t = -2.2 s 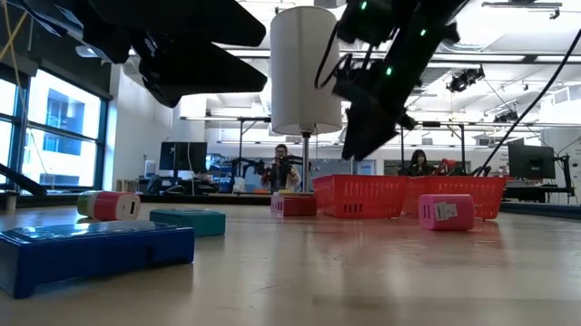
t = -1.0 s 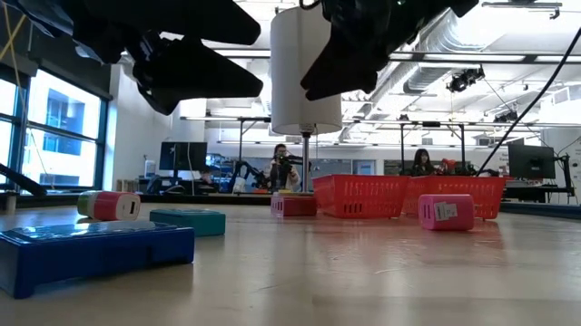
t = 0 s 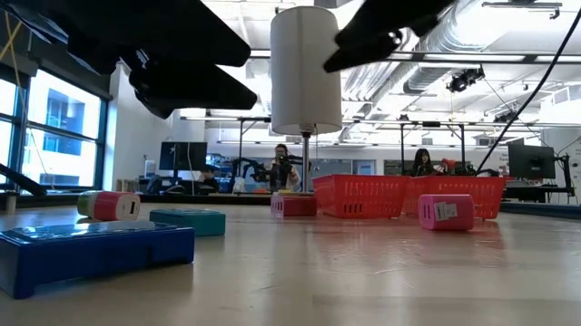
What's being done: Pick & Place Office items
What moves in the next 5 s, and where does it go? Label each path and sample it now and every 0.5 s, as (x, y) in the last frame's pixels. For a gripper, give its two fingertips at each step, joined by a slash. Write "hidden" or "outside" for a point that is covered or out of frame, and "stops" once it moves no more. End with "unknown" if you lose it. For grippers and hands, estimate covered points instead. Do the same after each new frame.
robot's left gripper: (250, 94)/(240, 48) (245, 116)/(249, 103) (262, 146)/(270, 129) (261, 155)/(272, 133) (258, 179)/(279, 178) (262, 176)/(289, 174) (257, 186)/(281, 192) (253, 203)/(276, 213) (252, 225)/(274, 235) (251, 225)/(273, 237) (251, 217)/(277, 227)
robot's right gripper: (334, 45)/(325, 70) (374, 31)/(370, 55) (379, 37)/(375, 55) (380, 41)/(376, 59) (380, 35)/(374, 58) (390, 43)/(377, 63) (381, 57)/(376, 61) (377, 71)/(373, 73) (369, 77)/(368, 78) stops

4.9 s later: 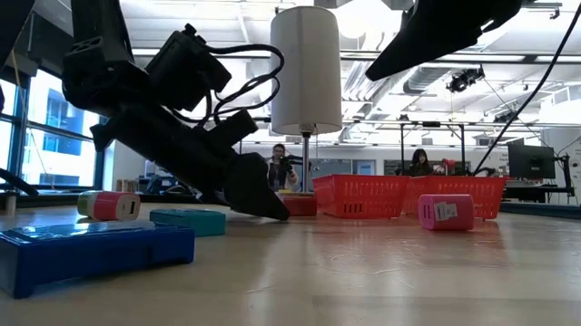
red USB wall charger: (294, 206) (294, 206) (294, 206) (294, 206) (294, 206) (294, 206) (294, 205) (294, 205) (302, 189) (294, 155) (298, 123)
robot's left gripper: (252, 217)/(277, 227) (249, 215)/(275, 225) (255, 214)/(281, 221) (259, 210)/(284, 216) (265, 207)/(291, 210) (273, 212)/(296, 214) (276, 213)/(293, 214) (278, 214)/(292, 214) (283, 194)/(297, 194) (274, 158)/(288, 157) (276, 113)/(288, 105)

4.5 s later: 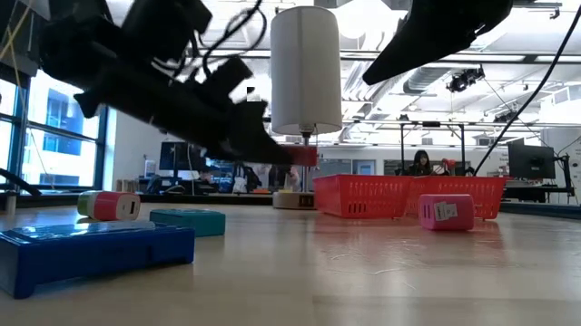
red USB wall charger: (294, 155) (298, 123) (303, 91) (305, 70) (304, 66) (304, 62) (304, 64) (303, 67) (303, 70) stops
robot's left gripper: (274, 158)/(288, 157) (276, 113)/(288, 105) (281, 105)/(291, 94) (286, 85)/(295, 70) (286, 83)/(295, 68) (287, 76)/(295, 60) (287, 77)/(295, 61) (285, 82)/(294, 67) (284, 87)/(292, 73) stops
robot's right gripper: (364, 81)/(365, 83) (364, 81)/(365, 83) (337, 69)/(344, 80) (308, 51)/(317, 74) (305, 40)/(308, 70) (297, 59)/(300, 84) (299, 63)/(301, 83) (299, 66)/(301, 82) (300, 66)/(300, 81) (302, 71)/(302, 83) (303, 72)/(303, 84)

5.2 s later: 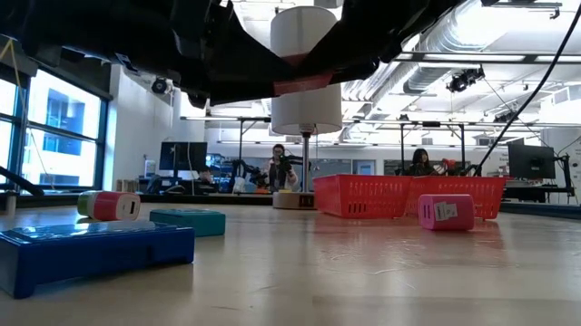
red USB wall charger: (301, 72) (303, 72) (307, 77) (304, 70) (301, 62) (298, 58) stops
robot's left gripper: (281, 90)/(292, 74) (283, 88)/(293, 74) (283, 88)/(295, 69) (281, 73)/(292, 70) (279, 45)/(283, 74) (272, 49)/(284, 73) (282, 45)/(290, 70) (284, 45)/(289, 69) (284, 48)/(289, 65) (283, 49)/(287, 57) (281, 51)/(285, 53)
robot's right gripper: (303, 72)/(303, 84) (304, 73)/(304, 85) (307, 76)/(306, 87) (313, 86)/(313, 98) (300, 54)/(305, 74) (297, 51)/(302, 73) (296, 55)/(301, 76) (295, 55)/(301, 77) (294, 50)/(300, 75) (293, 43)/(298, 74) (305, 61)/(308, 90)

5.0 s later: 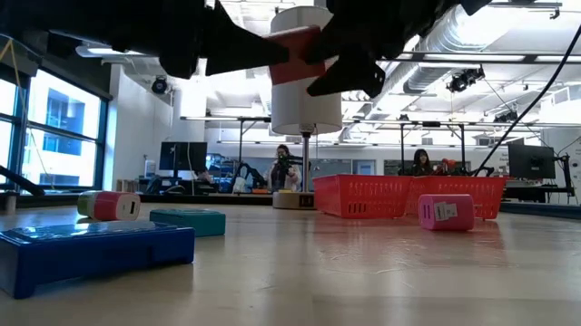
red USB wall charger: (295, 55) (285, 40) (281, 65) (283, 60) (289, 37) (288, 37) (289, 36) (290, 38) (293, 40) (309, 60) (356, 108)
robot's left gripper: (281, 51)/(285, 53) (270, 39)/(273, 30) (269, 68)/(270, 56) (271, 64)/(271, 50) (277, 43)/(277, 27) (278, 44)/(277, 27) (279, 43)/(277, 25) (278, 47)/(277, 28) (278, 58)/(277, 20) (279, 55)/(275, 23) (279, 56)/(274, 26)
robot's right gripper: (305, 61)/(308, 90) (315, 91)/(320, 103) (311, 66)/(312, 85) (298, 48)/(299, 70) (292, 28)/(289, 53) (289, 41)/(288, 52) (290, 42)/(289, 53) (290, 42)/(289, 53) (293, 44)/(291, 55) (308, 61)/(305, 71) (366, 129)/(364, 132)

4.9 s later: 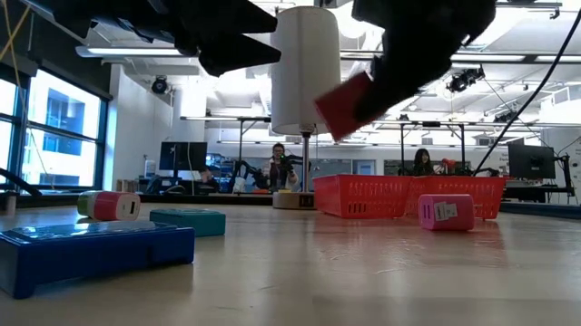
red USB wall charger: (350, 107) (382, 114) (415, 122) (448, 129) (454, 158) (448, 170) (447, 176) hidden hidden hidden hidden
robot's left gripper: (279, 55)/(275, 24) (277, 62)/(272, 34) (274, 69)/(270, 40) (270, 79)/(266, 49) (267, 85)/(265, 51) (266, 87)/(264, 54) stops
robot's right gripper: (356, 116)/(353, 120) (395, 116)/(397, 116) (454, 120)/(460, 117) (452, 136)/(458, 133) (461, 159)/(467, 157) (453, 175)/(459, 174) (450, 181)/(456, 179) (448, 191)/(455, 189) (439, 203)/(447, 199) (438, 203)/(446, 199) (435, 178)/(445, 177)

